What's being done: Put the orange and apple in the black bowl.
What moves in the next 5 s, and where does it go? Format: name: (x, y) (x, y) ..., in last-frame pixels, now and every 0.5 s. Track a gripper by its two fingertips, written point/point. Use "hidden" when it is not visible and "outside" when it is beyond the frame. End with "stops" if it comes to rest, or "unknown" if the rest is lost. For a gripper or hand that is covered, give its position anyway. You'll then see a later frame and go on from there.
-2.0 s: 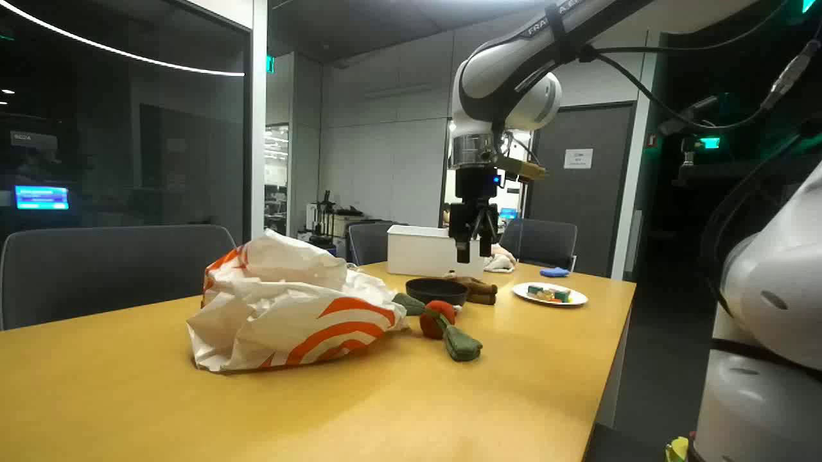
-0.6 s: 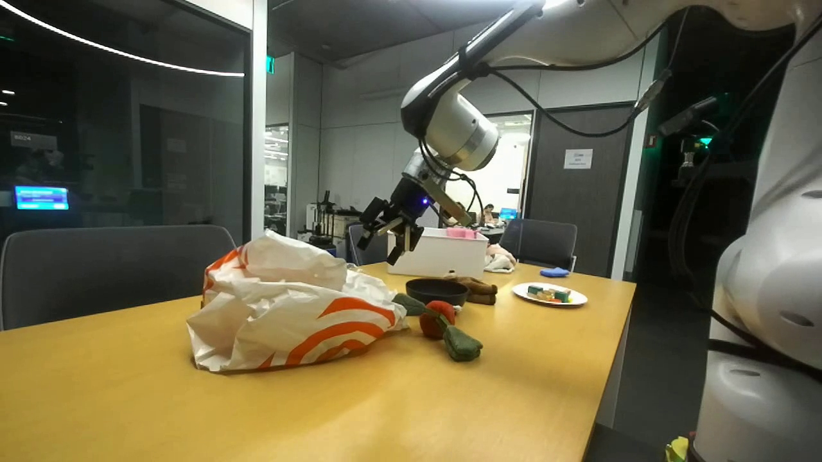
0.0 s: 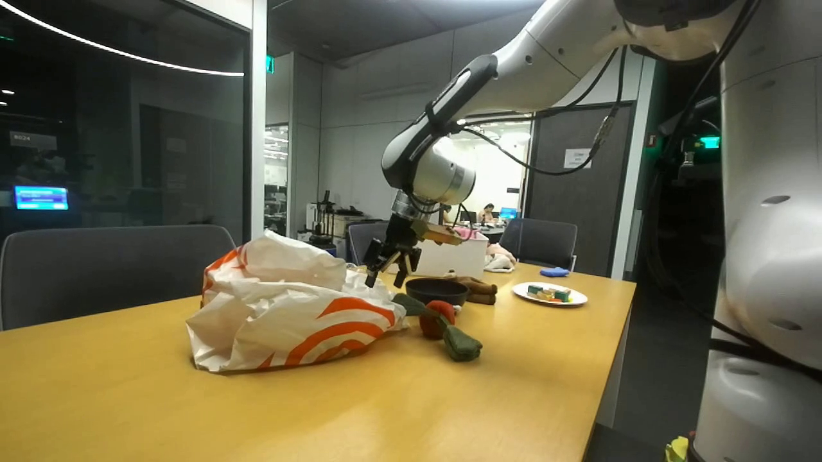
gripper: (396, 286)/(370, 286) (387, 289)/(366, 302) (364, 275)/(346, 294) (359, 271)/(341, 290) (368, 270)/(357, 292) (349, 266)/(340, 288) (327, 260)/(320, 275) (324, 262)/(322, 271) (320, 266)/(319, 266) (314, 246)/(313, 246) (311, 222)/(310, 221)

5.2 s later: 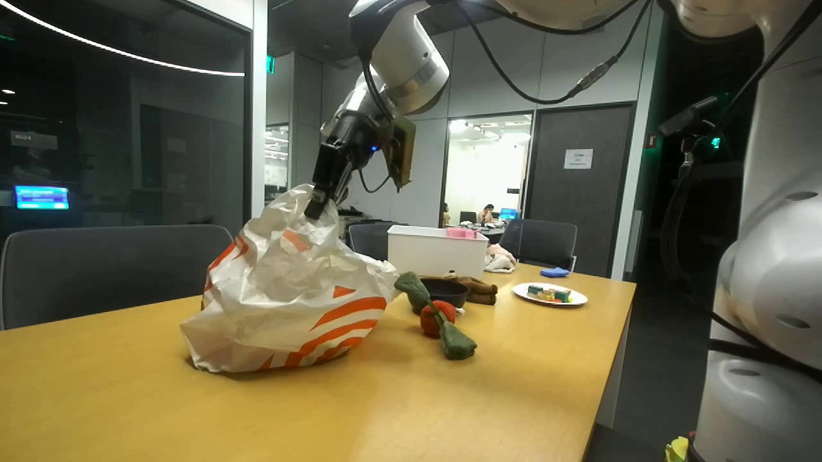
white and orange plastic bag: (286, 291) (287, 300) (288, 309) (288, 309) (288, 309) (286, 307) (286, 305) (286, 305) (286, 307) stops
gripper: (314, 222)/(313, 220) (314, 258)/(314, 257) (311, 303)/(310, 303) (306, 317)/(305, 317) (308, 315)/(300, 312) (309, 273)/(288, 262) (330, 238)/(309, 228) (349, 247)/(329, 242) (339, 275)/(321, 277) (321, 294)/(306, 299) (316, 314)/(306, 324)

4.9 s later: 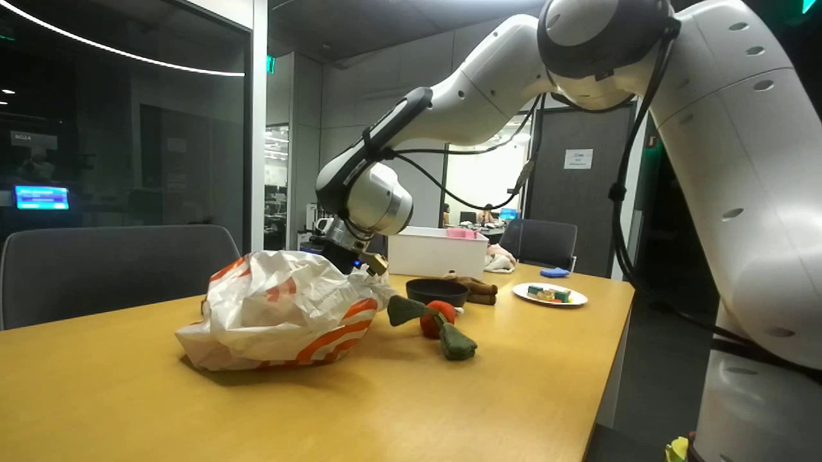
gripper: (316, 313)/(306, 322) (301, 319)/(293, 329) (291, 329)/(286, 334) (288, 327)/(288, 327) (294, 324)/(292, 325) (294, 318)/(287, 319) (285, 313)/(279, 312) (282, 317)/(282, 317) (271, 325)/(272, 330) (257, 327)/(256, 336) (257, 330)/(255, 338)

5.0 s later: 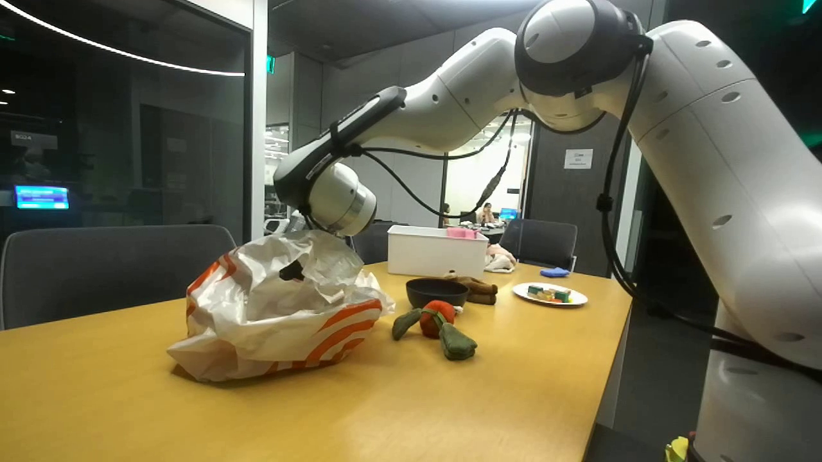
orange: hidden hidden hidden (360, 240) (407, 226) (441, 238) (449, 255) (446, 281) (446, 291) stops
gripper: (257, 330)/(255, 338) (282, 315)/(277, 322) (327, 286)/(319, 291) (345, 246)/(335, 249) (405, 227)/(393, 234) (443, 239)/(431, 250) (444, 251)/(431, 261) (445, 267)/(431, 277) (436, 257)/(413, 267) (388, 247)/(363, 248) (367, 268)/(344, 265)

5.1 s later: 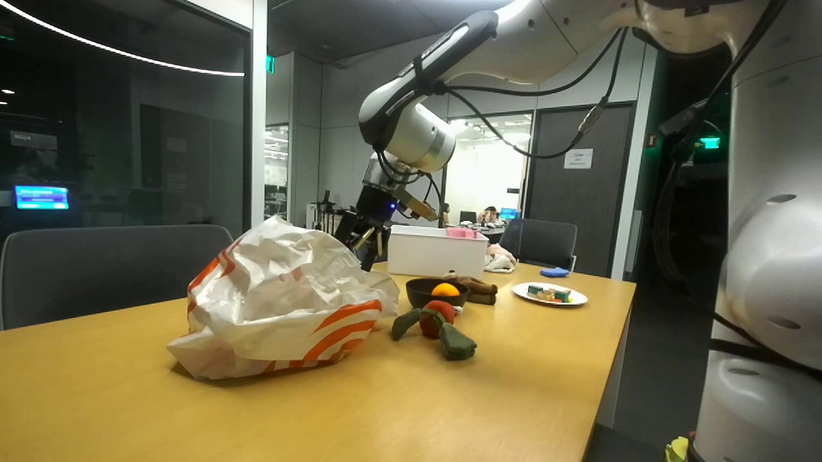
white and orange plastic bag: (280, 303) (279, 303) (278, 305) (279, 305) (281, 305) (279, 313) (280, 312) (281, 311) (280, 313) (279, 317) (277, 321)
gripper: (365, 271)/(342, 267) (349, 291)/(324, 287) (356, 307)/(331, 304) (364, 310)/(339, 303) (384, 316)/(365, 316) (358, 321)/(342, 328) (353, 310)/(341, 322) (348, 299)/(341, 308) (336, 309)/(340, 322) (313, 325)/(322, 336) (309, 337)/(323, 349)

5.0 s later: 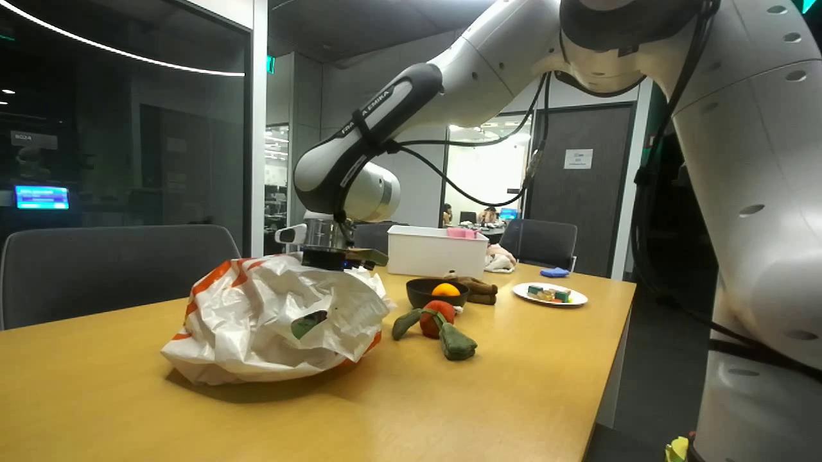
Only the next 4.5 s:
green apple: (311, 332) (311, 331) (316, 304) (340, 257) (379, 224) (416, 221) (426, 247) (433, 271) (426, 288) (425, 291)
gripper: (309, 337)/(323, 349) (309, 339)/(321, 350) (322, 299)/(327, 311) (350, 252)/(349, 266) (388, 213)/(377, 222) (440, 216)/(423, 222) (458, 245)/(440, 251) (447, 269)/(430, 278) (441, 266)/(419, 275) (410, 250)/(389, 256)

